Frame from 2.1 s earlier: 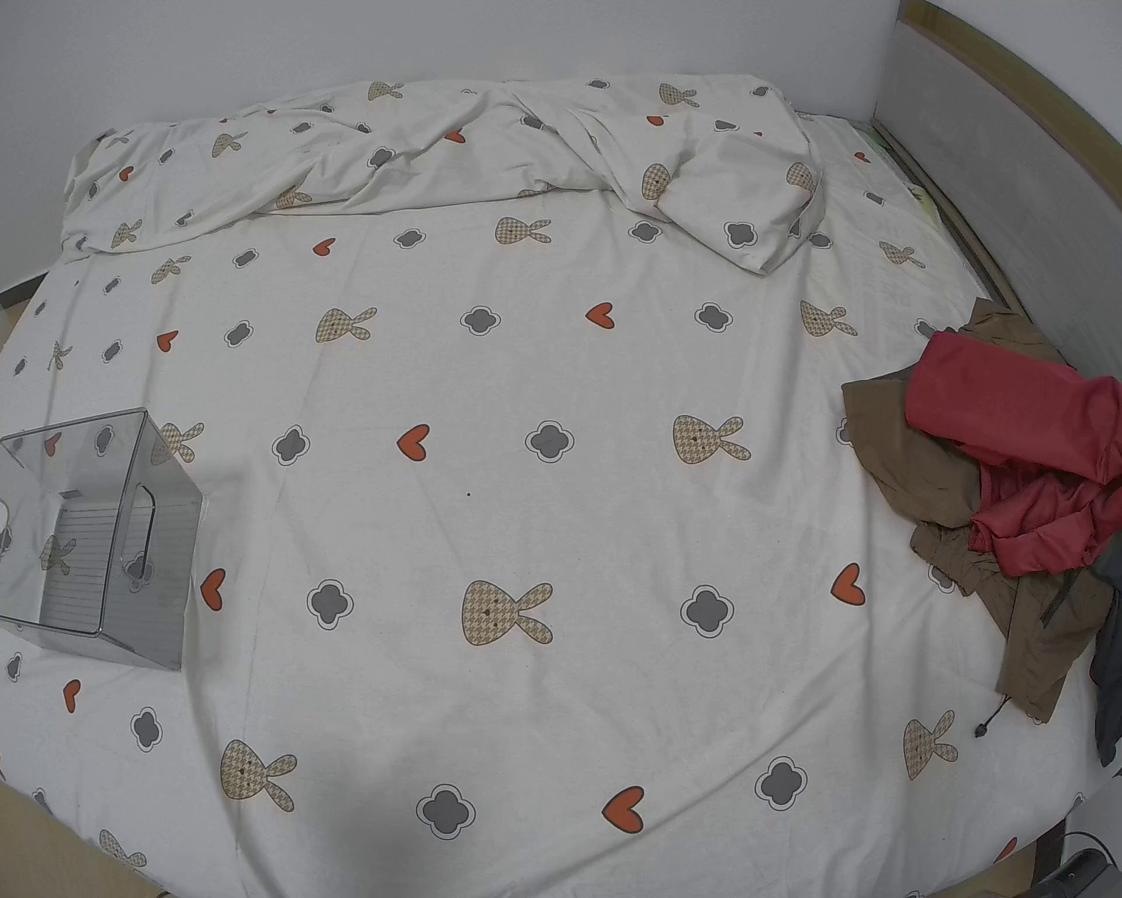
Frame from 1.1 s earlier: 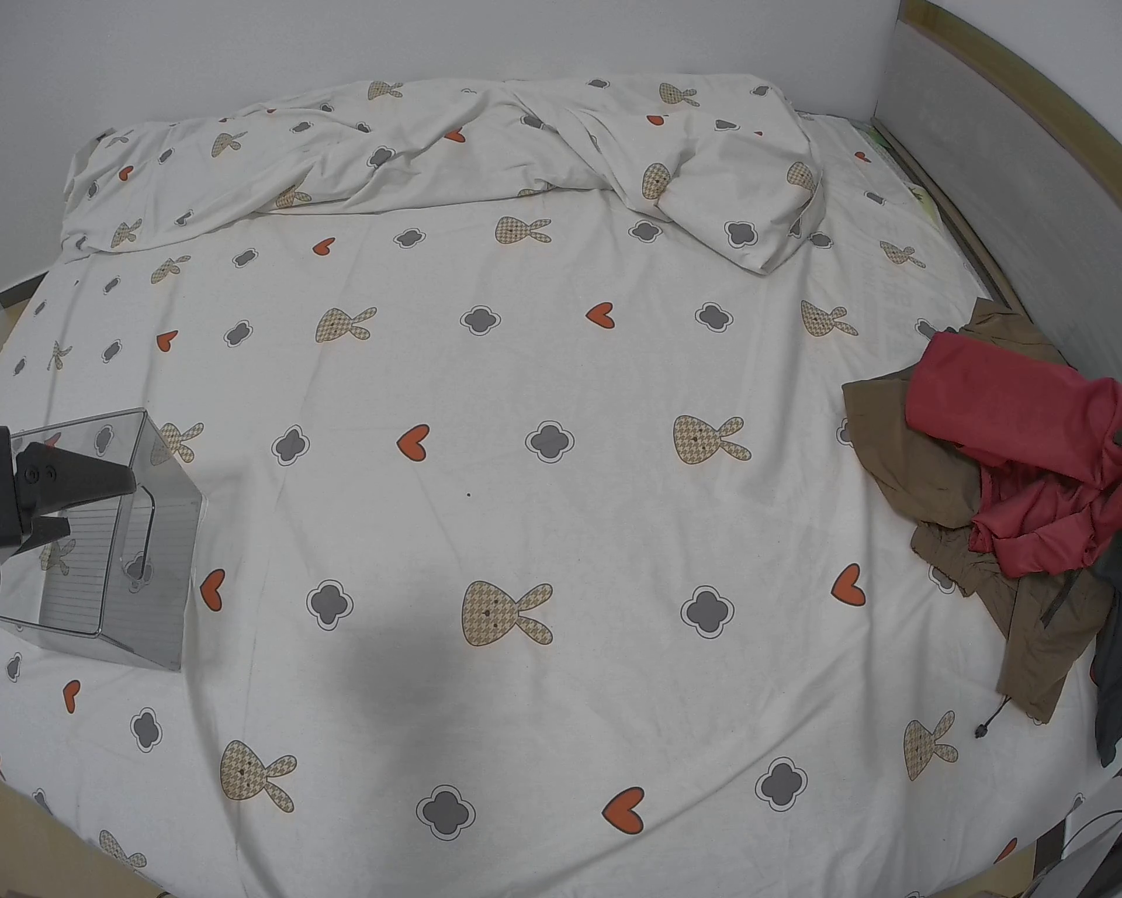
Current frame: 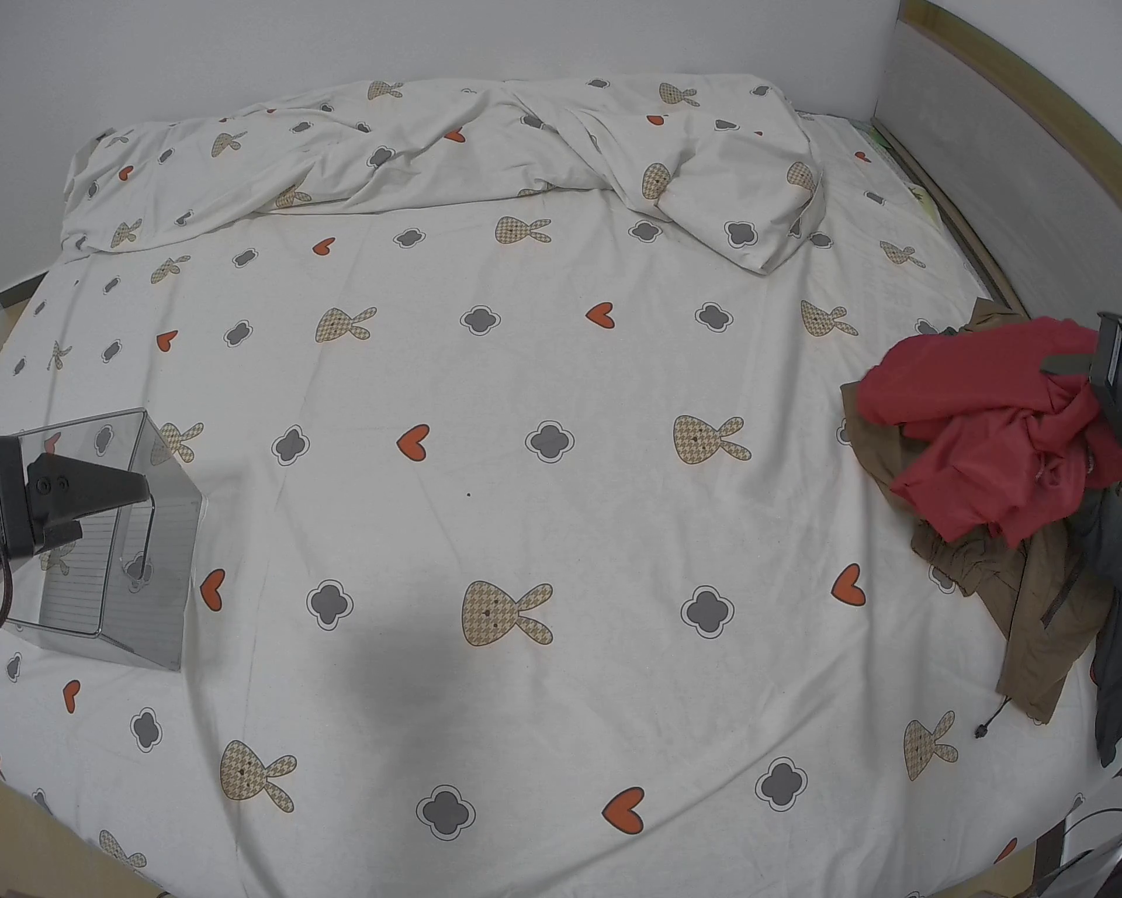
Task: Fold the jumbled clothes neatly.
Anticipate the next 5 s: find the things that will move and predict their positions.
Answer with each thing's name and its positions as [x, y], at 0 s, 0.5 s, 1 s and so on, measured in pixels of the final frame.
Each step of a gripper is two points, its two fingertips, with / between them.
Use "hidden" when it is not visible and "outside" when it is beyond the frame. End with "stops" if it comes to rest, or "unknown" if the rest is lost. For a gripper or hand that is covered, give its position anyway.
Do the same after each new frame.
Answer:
red button-up shirt: [994, 423] [835, 344] [769, 428] [703, 512] [677, 545] [677, 545] [677, 545] [677, 545] [651, 520] [580, 501] [488, 497]
robot's left gripper: [85, 520]/[147, 478] [89, 514]/[149, 475] [89, 514]/[148, 476] [120, 535]/[189, 512] [305, 504]/[418, 518] [516, 580]/[635, 614] [548, 619]/[663, 661] [616, 611]/[654, 626] [572, 559]/[581, 561] [235, 402]/[243, 400] [152, 431]/[159, 429]
robot's right gripper: [1045, 359]/[1049, 365] [965, 228]/[968, 237] [808, 307]/[840, 363] [794, 370]/[846, 463] [919, 452]/[952, 515] [1040, 428]/[1043, 496] [1072, 431]/[1065, 498] [1077, 431]/[1067, 497] [1071, 440]/[1063, 505] [1031, 464]/[1037, 525] [924, 514]/[962, 557]

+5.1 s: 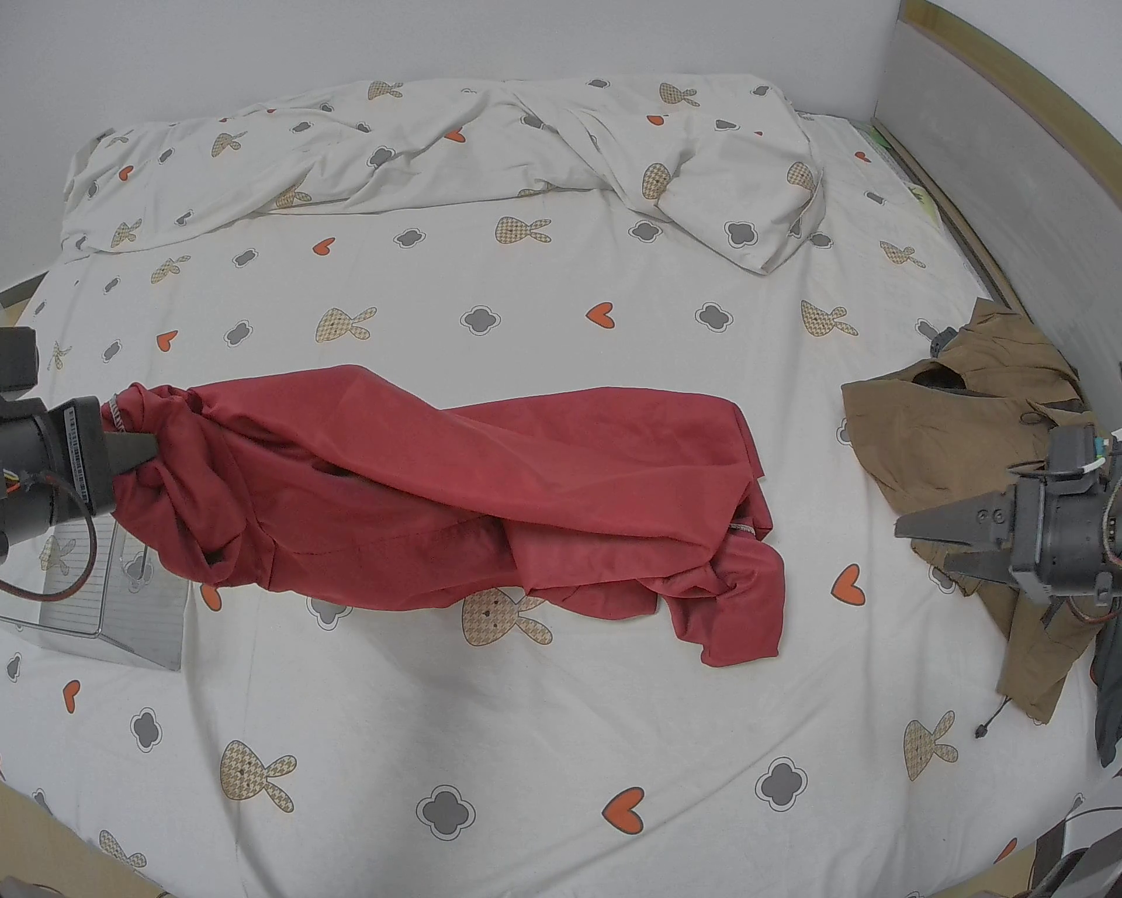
red button-up shirt: [470, 496] [494, 515] [503, 523] [521, 517] [613, 490] [698, 501] [651, 524] [603, 538] stops
robot's left gripper: [153, 440]/[160, 438] [139, 470]/[228, 449] [144, 488]/[234, 476] [161, 506]/[254, 503] [204, 511]/[307, 536] [335, 523]/[453, 589] [393, 558]/[510, 630] [396, 572]/[512, 646] [370, 565]/[489, 632] [280, 513]/[392, 551] [272, 510]/[383, 547]
robot's right gripper: [904, 523]/[951, 561] [767, 584]/[843, 596] [704, 607]/[788, 606] [743, 581]/[752, 581] [904, 414]/[906, 418] outside [965, 317]/[985, 369] [926, 470]/[961, 518] [747, 695]/[809, 688] [683, 690]/[758, 681] [671, 633]/[752, 606]

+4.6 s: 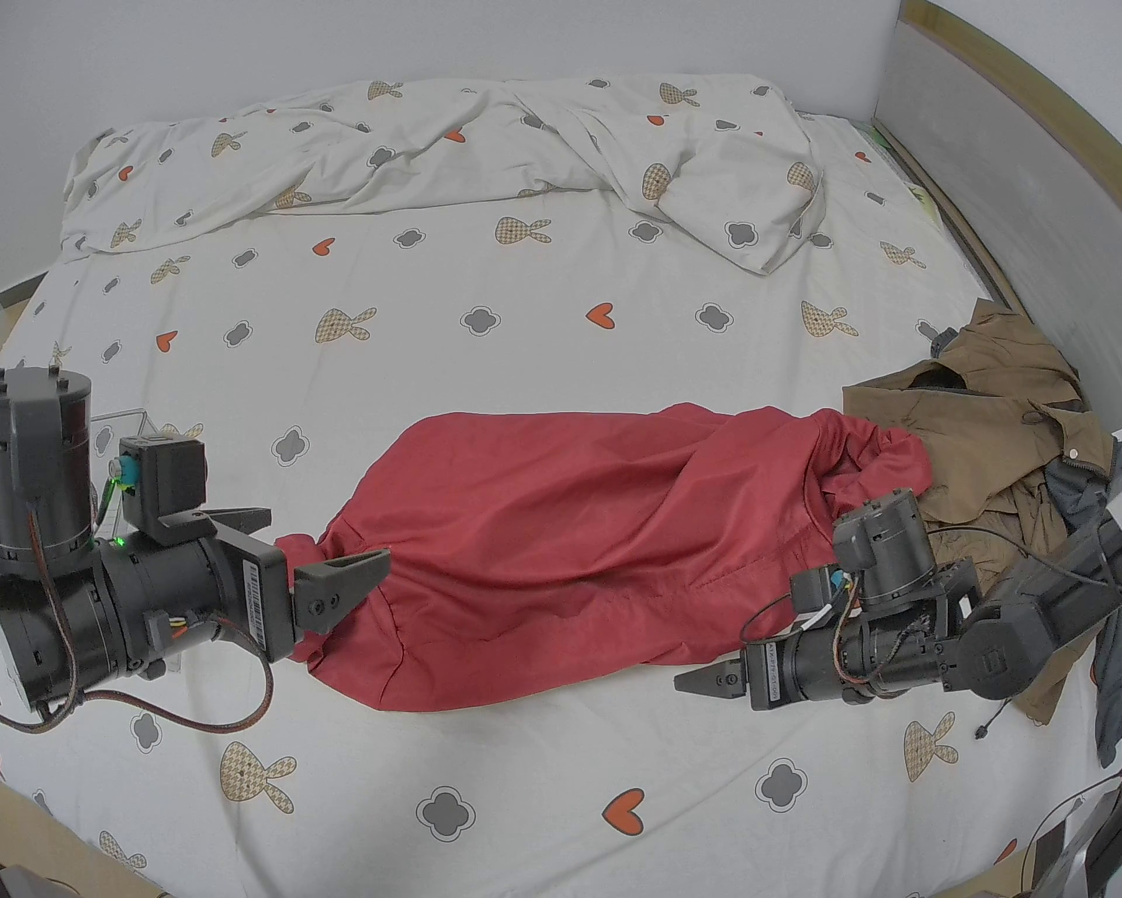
red button-up shirt: [603, 538] [603, 538] [603, 538] [602, 538] [662, 478] [660, 488] [659, 495] [663, 495] [655, 494] [647, 493] [640, 493]
robot's left gripper: [277, 511]/[388, 549] [272, 513]/[383, 551] [273, 518]/[383, 557] [285, 527]/[397, 572] [370, 510]/[499, 603] [527, 545]/[664, 664] [512, 489]/[652, 563] [481, 454]/[619, 516] [454, 425]/[583, 475] [450, 397]/[457, 399] [303, 401]/[309, 403]
robot's right gripper: [677, 676]/[754, 664] [666, 631]/[747, 603] [693, 620]/[699, 618] [725, 632]/[731, 632] [860, 353]/[859, 366] [833, 323]/[833, 339] [853, 345]/[852, 361] [888, 355]/[886, 371] [888, 364]/[886, 379] [883, 366]/[881, 381] [973, 395]/[966, 412]

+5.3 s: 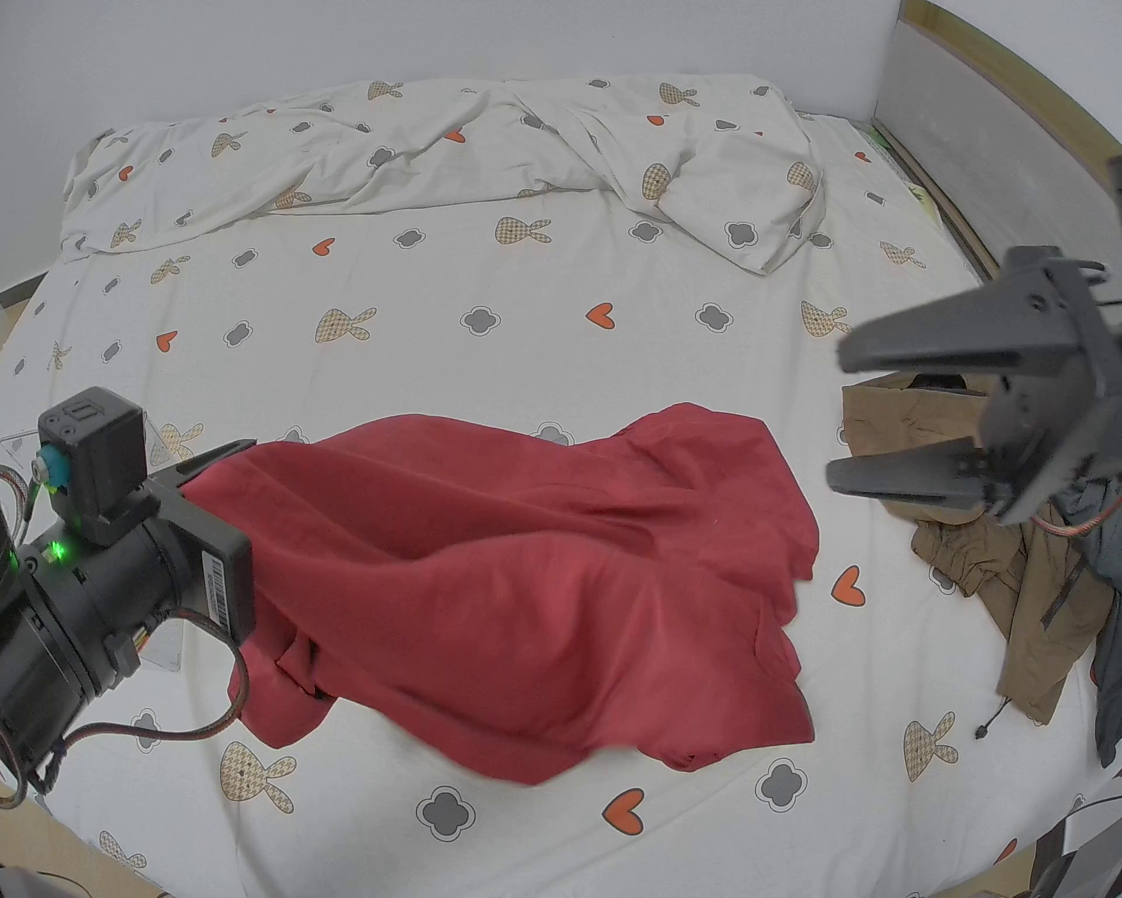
red button-up shirt: [529, 586] [517, 588] [508, 575] [508, 576] [508, 577] [576, 575] [644, 572] [685, 543] [698, 510] [644, 517] [605, 541]
robot's left gripper: [257, 446]/[263, 449] [235, 448]/[241, 450] [222, 415]/[228, 417] [221, 419]/[227, 421] [220, 421]/[226, 423] [218, 440]/[224, 442] [222, 504]/[228, 506] [245, 597]/[250, 600] [272, 599]/[278, 601] [266, 592]/[321, 609] [248, 583]/[358, 616]
robot's right gripper: [849, 335]/[835, 473] [657, 568]/[738, 579] [738, 756]/[813, 722] [688, 721]/[766, 699] [674, 716]/[741, 702] [727, 703]/[732, 702] [962, 575]/[963, 575] outside [996, 295]/[994, 301] [713, 242]/[724, 255] [665, 581]/[750, 615]

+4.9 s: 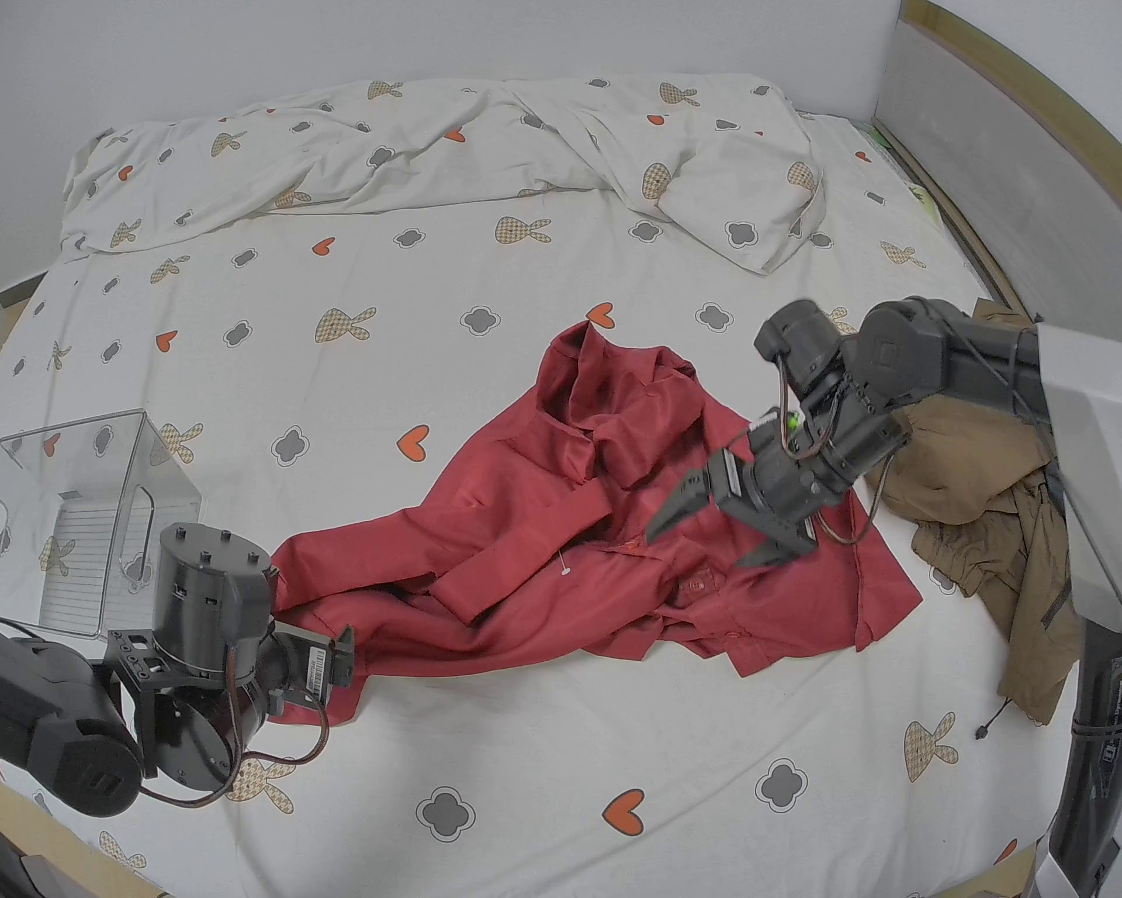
red button-up shirt: [607, 538] [600, 549] [600, 549] [600, 549] [599, 549] [598, 549] [597, 549] [580, 540] [553, 525] [534, 516] [531, 518]
robot's left gripper: [245, 592]/[352, 624] [268, 527]/[391, 566] [316, 545]/[436, 596] [315, 549]/[434, 602] [358, 535]/[475, 586] [498, 497]/[599, 544] [510, 502]/[600, 550] [547, 500]/[551, 502] [417, 386]/[421, 387] [311, 332]/[316, 333] [270, 342]/[354, 347]
robot's right gripper: [650, 531]/[732, 569] [718, 621]/[809, 644] [830, 623]/[904, 630] [991, 520]/[1009, 508] [881, 470]/[928, 475] [882, 561]/[925, 562] [918, 539]/[952, 541] [921, 540]/[954, 541] [918, 543]/[952, 544] [914, 548]/[949, 548] [911, 551]/[947, 552]

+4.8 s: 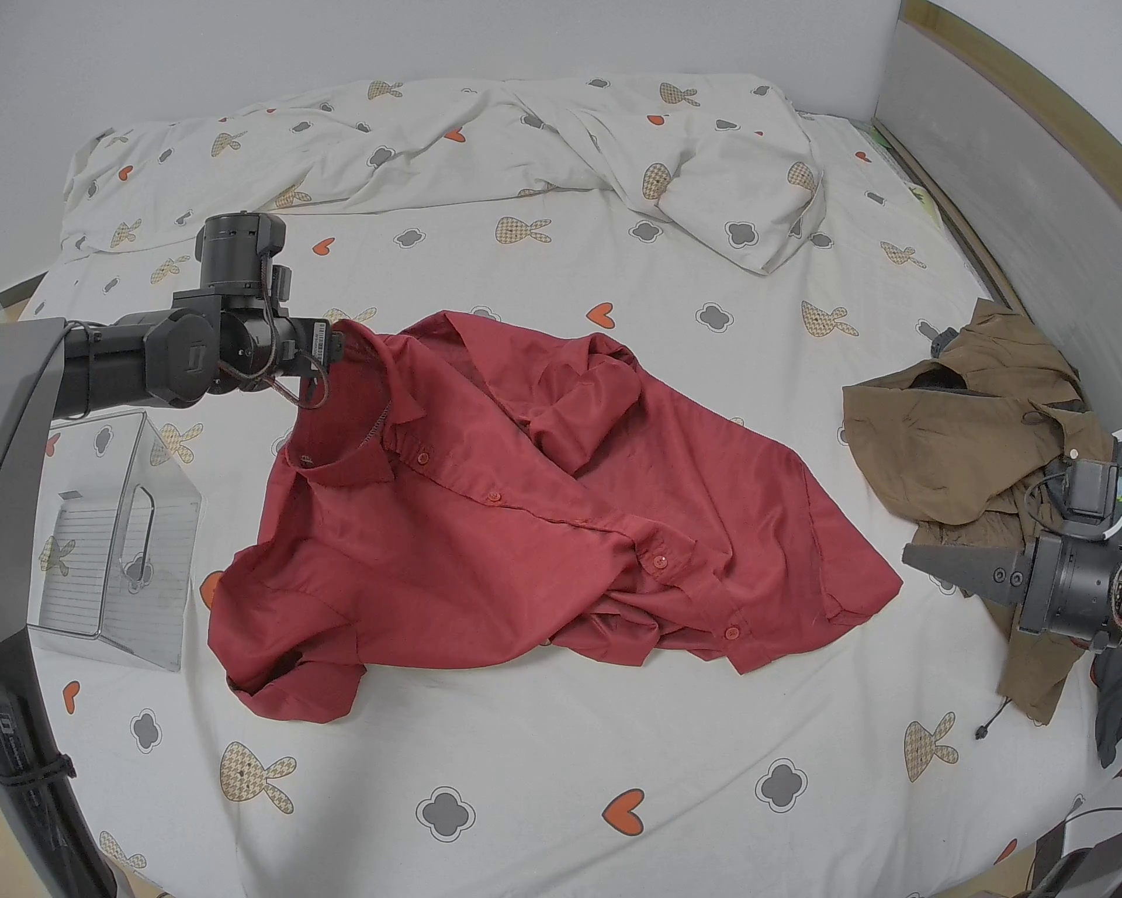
robot's left gripper: [270, 341]/[347, 344] [280, 363]/[367, 371] [286, 525]/[346, 542] [207, 563]/[272, 587] [216, 592]/[287, 610] [273, 593]/[276, 594] [224, 564]/[226, 564] [192, 514]/[195, 514] stops
robot's right gripper: [913, 549]/[948, 549] [909, 553]/[945, 553] [899, 561]/[938, 561] [894, 569]/[934, 568] [893, 571]/[933, 570] [863, 605]/[910, 599] [789, 654]/[849, 648] [823, 581]/[879, 593] [820, 579]/[892, 579] [840, 590]/[852, 588] [899, 479]/[903, 479]

